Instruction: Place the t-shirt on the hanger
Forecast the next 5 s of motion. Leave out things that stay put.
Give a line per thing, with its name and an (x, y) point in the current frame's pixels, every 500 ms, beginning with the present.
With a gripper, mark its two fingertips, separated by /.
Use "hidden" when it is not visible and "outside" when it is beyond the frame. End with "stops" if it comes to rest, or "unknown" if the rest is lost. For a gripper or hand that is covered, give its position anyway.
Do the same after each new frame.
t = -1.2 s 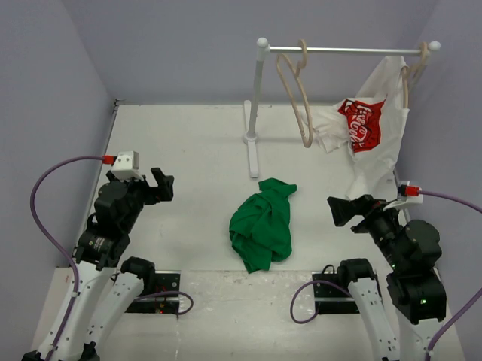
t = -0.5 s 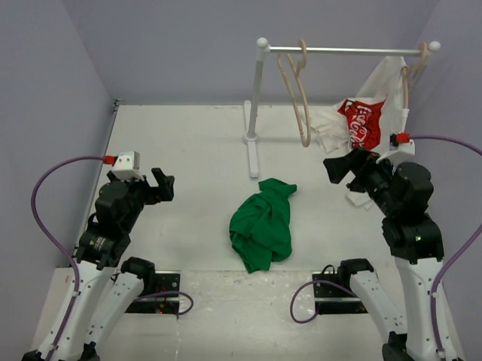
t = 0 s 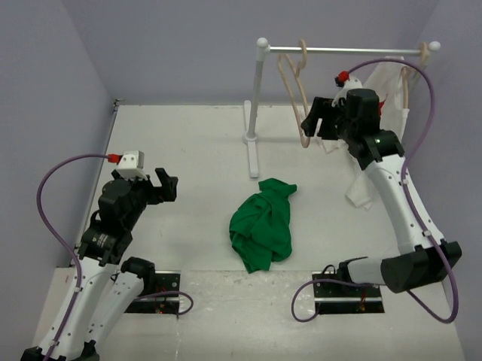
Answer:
green t-shirt: (263, 225) (261, 225) (260, 225) (259, 224) (257, 224) (256, 224) (255, 224) (253, 224) (252, 223) stops
beige plastic hanger: (295, 96) (295, 98) (296, 100) (296, 101) (296, 103) (296, 105) (296, 107) (296, 108) (297, 110) stops
robot's left gripper: (148, 178)/(176, 178) (151, 178)/(178, 178) (151, 178)/(178, 178) (152, 178)/(179, 179) (160, 178)/(186, 179) (249, 202)/(269, 215) (254, 213)/(255, 213) (218, 167)/(218, 167) (249, 189)/(250, 190) (201, 185)/(223, 191) (232, 208)/(237, 210)
robot's right gripper: (304, 124)/(324, 125) (304, 114)/(309, 114) (305, 116)/(308, 116) (308, 118)/(309, 118) (325, 134)/(326, 134) (344, 176)/(345, 176) (346, 183)/(347, 183) (340, 185)/(341, 185) (338, 185)/(339, 185) (337, 185)/(338, 185) (329, 185)/(330, 185)

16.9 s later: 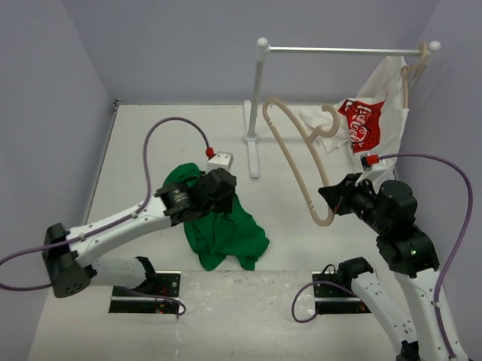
green t-shirt: (217, 219) (217, 219) (216, 219) (214, 219) (214, 218) (213, 217) (211, 209) (211, 195) (212, 184) (218, 184) (222, 199)
beige plastic hanger: (301, 155) (301, 155) (300, 155) (281, 176) (264, 203) (247, 205) (236, 188) (232, 169) (233, 155) (244, 156) (249, 177)
robot's left gripper: (216, 197)/(231, 200) (217, 214)/(226, 216) (213, 214)/(213, 214) (200, 188)/(200, 188) (198, 172)/(198, 172) (209, 175)/(209, 175) (219, 150)/(219, 150) (235, 164)/(235, 164) (227, 158)/(235, 162) (200, 105)/(230, 128) (236, 136)/(240, 172)
robot's right gripper: (321, 188)/(322, 188) (321, 188)/(322, 188) (320, 189)/(321, 189) (304, 206)/(305, 206) (292, 233)/(293, 232) (284, 218)/(285, 218) (257, 211)/(258, 211) (251, 192)/(251, 191) (252, 187)/(253, 187) (279, 185)/(279, 184) (292, 199)/(293, 198)

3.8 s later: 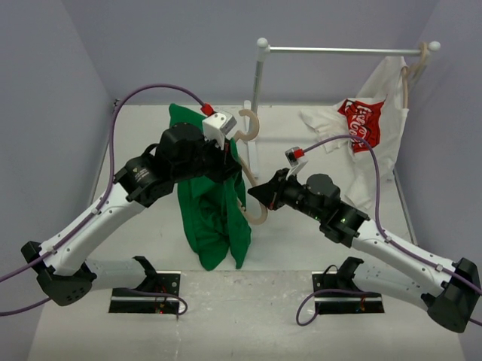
green t-shirt: (210, 187) (215, 181) (222, 188) (221, 213) (222, 216) (223, 216) (223, 217) (222, 212) stops
beige plastic hanger: (229, 158) (238, 152) (250, 163) (247, 196) (244, 199) (245, 200) (247, 194) (243, 172) (246, 167) stops
robot's left gripper: (241, 167)/(241, 167) (204, 129)/(235, 141) (228, 115)/(241, 152) (233, 166)/(232, 195) (236, 184)/(235, 200) (237, 192)/(237, 201) (236, 196)/(236, 197) (231, 172)/(231, 173) (233, 171)/(233, 172) (235, 173)/(235, 174) (237, 173)/(237, 174)
robot's right gripper: (250, 190)/(250, 189) (260, 185)/(260, 184) (289, 189)/(290, 188) (296, 209)/(296, 207) (298, 214)/(299, 213) (295, 213)/(296, 211) (294, 206)/(295, 203) (315, 180)/(336, 176) (261, 207)/(274, 209) (260, 205)/(270, 207) (259, 202)/(270, 206)

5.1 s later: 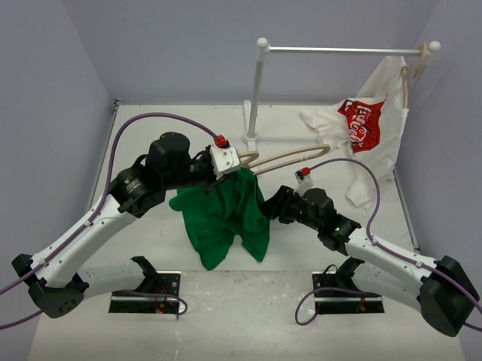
green t-shirt: (224, 211) (225, 210) (253, 198) (267, 192) (267, 190) (265, 188) (257, 183) (259, 185) (266, 190) (271, 198) (274, 202)
beige plastic hanger: (249, 168) (247, 167) (246, 169) (256, 165) (263, 164) (263, 163) (250, 159) (254, 163) (263, 167) (269, 179) (272, 183)
robot's left gripper: (237, 172)/(237, 173) (234, 172)/(234, 173) (230, 177)/(230, 178) (255, 168)/(255, 169) (260, 164)/(261, 165) (260, 162)/(260, 163) (240, 159)/(240, 160) (246, 166)/(246, 167) (257, 158)/(258, 159) (256, 169)/(256, 170) (262, 184)/(262, 185)
robot's right gripper: (256, 208)/(264, 210) (276, 198)/(277, 198) (336, 138)/(337, 138) (308, 146)/(308, 146) (299, 160)/(299, 160) (284, 169)/(289, 168) (314, 165)/(334, 167) (297, 162)/(297, 162) (271, 183)/(273, 184) (301, 176)/(318, 166) (275, 179)/(281, 169)

